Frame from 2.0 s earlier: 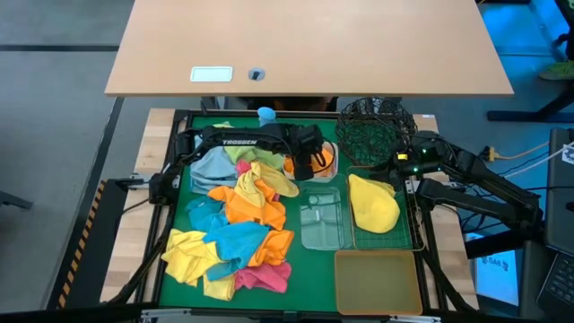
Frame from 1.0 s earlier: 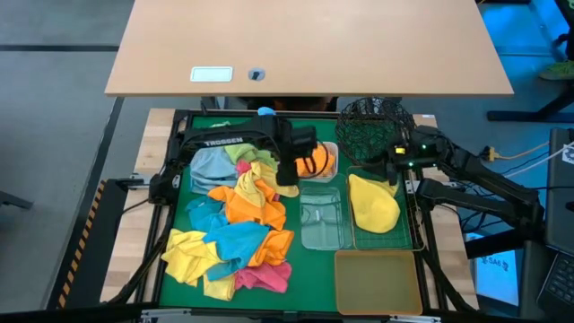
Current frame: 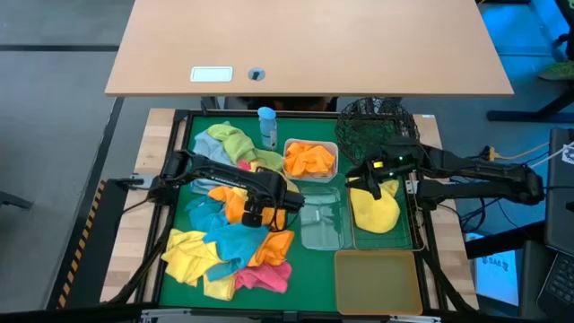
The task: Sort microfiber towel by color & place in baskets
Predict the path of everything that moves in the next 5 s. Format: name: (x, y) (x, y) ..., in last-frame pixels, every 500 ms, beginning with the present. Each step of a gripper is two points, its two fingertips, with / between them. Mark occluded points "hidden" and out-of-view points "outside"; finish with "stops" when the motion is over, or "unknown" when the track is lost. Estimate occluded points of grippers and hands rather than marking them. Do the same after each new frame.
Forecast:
yellow microfiber towel: (264, 183) (264, 183) (269, 182) (289, 180) (311, 181) (316, 182) (344, 180) (386, 175) (386, 194) (387, 213) (378, 213)
robot's left gripper: (253, 193)/(251, 202) (250, 196)/(249, 196) (272, 189)/(272, 189) (307, 174)/(307, 174) (335, 168)/(335, 168) (334, 166)/(335, 171) (299, 168)/(299, 177) (289, 175)/(289, 181) (285, 189)/(284, 195) (274, 197)/(274, 204) (259, 220)/(261, 232)
robot's right gripper: (346, 185)/(346, 177) (345, 183)/(345, 175) (341, 181)/(340, 171) (324, 185)/(324, 171) (313, 183)/(314, 170) (316, 180)/(316, 178) (344, 178)/(344, 177) (386, 181)/(386, 181) (390, 199)/(390, 198) (389, 214)/(390, 211) (381, 215)/(385, 209)

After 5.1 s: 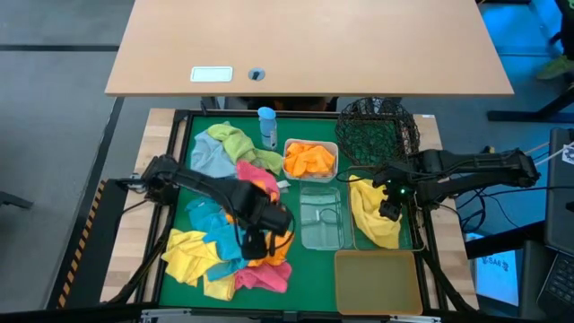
teal microfiber towel: (236, 246) (236, 246) (238, 242) (240, 236) (243, 229) (292, 210) (328, 201) (326, 210) (322, 216) stops
robot's left gripper: (254, 225)/(255, 239) (232, 246)/(232, 259) (240, 246)/(241, 259) (238, 251)/(238, 251) (261, 230)/(261, 230) (300, 190)/(300, 190) (332, 178)/(332, 178) (322, 202)/(322, 202) (319, 207)/(319, 210) (308, 198)/(307, 209) (274, 187)/(272, 197)

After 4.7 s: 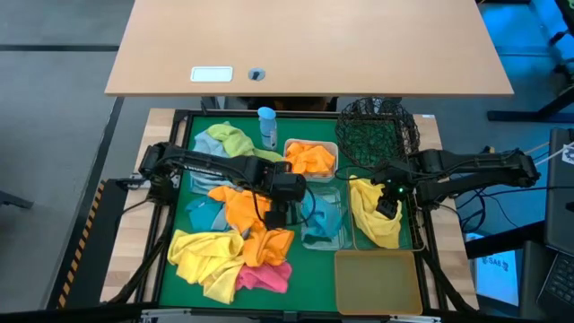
orange microfiber towel: (249, 207) (249, 207) (249, 207) (249, 208) (249, 210) (251, 208) (260, 207) (289, 184) (320, 146) (321, 126) (316, 146)
robot's left gripper: (289, 193)/(288, 204) (267, 186)/(265, 196) (258, 190)/(256, 199) (260, 200)/(258, 210) (267, 198)/(265, 207) (267, 201)/(267, 202) (292, 194)/(292, 194) (313, 153)/(313, 153) (333, 103)/(333, 103) (331, 82)/(331, 82) (323, 122)/(323, 122)
robot's right gripper: (377, 211)/(381, 203) (377, 210)/(381, 203) (377, 210)/(381, 203) (377, 210)/(380, 203) (374, 210)/(378, 203) (374, 210)/(378, 203) (366, 209)/(368, 201) (360, 204)/(362, 196) stops

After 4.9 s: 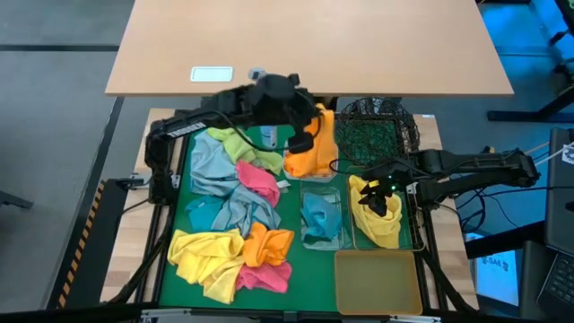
orange microfiber towel: (316, 144) (316, 156) (317, 163) (317, 163) (317, 163) (317, 163) (317, 163) (316, 162) (315, 160) stops
robot's left gripper: (324, 115)/(324, 115) (310, 147)/(310, 147) (299, 164)/(299, 164) (299, 161)/(299, 164) (302, 156)/(304, 163) (317, 170)/(318, 178) (315, 194)/(313, 202) (318, 173)/(317, 181) (316, 153)/(317, 160) (314, 161)/(315, 168) (314, 162)/(314, 169)

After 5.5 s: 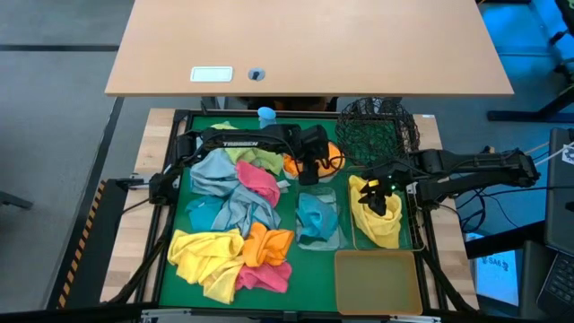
robot's left gripper: (318, 161)/(319, 168) (308, 143)/(309, 151) (298, 146)/(299, 153) (305, 157)/(306, 164) (304, 160)/(305, 166) (307, 153)/(308, 160) (325, 154)/(326, 162) (342, 154)/(342, 162) (339, 161)/(339, 169) stops

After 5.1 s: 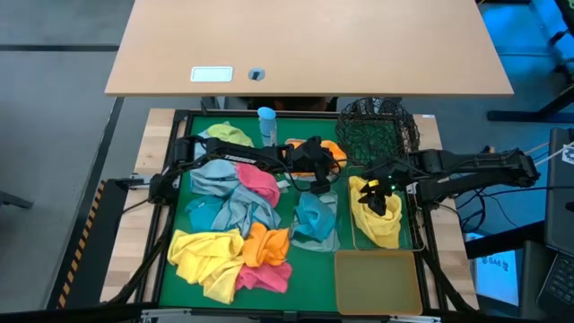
pink microfiber towel: (257, 180) (257, 180) (257, 180) (257, 180) (257, 180) (257, 180) (257, 180) (257, 180) (259, 185) (289, 186) (320, 181)
robot's left gripper: (336, 162)/(336, 166) (321, 158)/(321, 158) (305, 161)/(305, 161) (309, 159)/(310, 165) (305, 156)/(305, 164) (281, 177)/(281, 184) (269, 186)/(269, 193) (266, 190)/(266, 195) (273, 194)/(273, 194) (298, 181)/(298, 182) (328, 171)/(328, 171)
robot's right gripper: (359, 202)/(361, 193) (359, 202)/(361, 193) (359, 202)/(361, 193) (359, 202)/(361, 193) (359, 202)/(361, 193) (359, 202)/(361, 193) (359, 202)/(361, 193) (359, 202)/(361, 193) (356, 201)/(358, 192) (340, 194)/(339, 184) (333, 179)/(333, 167)

